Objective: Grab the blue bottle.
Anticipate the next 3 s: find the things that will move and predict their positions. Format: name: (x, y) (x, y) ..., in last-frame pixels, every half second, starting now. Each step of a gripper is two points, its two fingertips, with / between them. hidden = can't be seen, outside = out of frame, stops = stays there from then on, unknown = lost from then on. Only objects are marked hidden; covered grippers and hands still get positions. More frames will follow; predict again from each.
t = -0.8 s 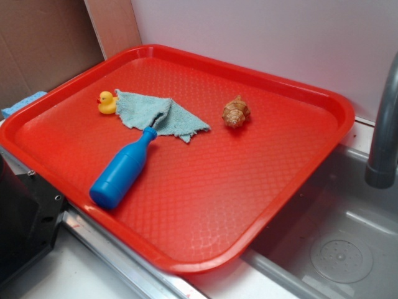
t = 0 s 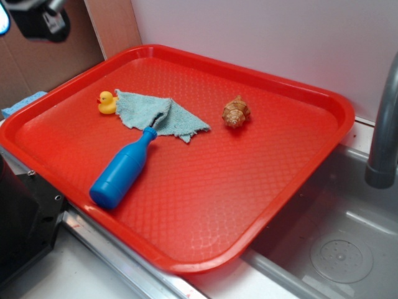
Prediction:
blue plastic bottle: (122, 171) (122, 171) (122, 171) (121, 171) (109, 162) (106, 74) hidden
robot's right gripper: (7, 33)/(52, 38) (47, 103)/(97, 113) (98, 149)/(146, 162) (113, 170)/(156, 185) (111, 163)/(146, 172) (109, 83)/(145, 89) outside

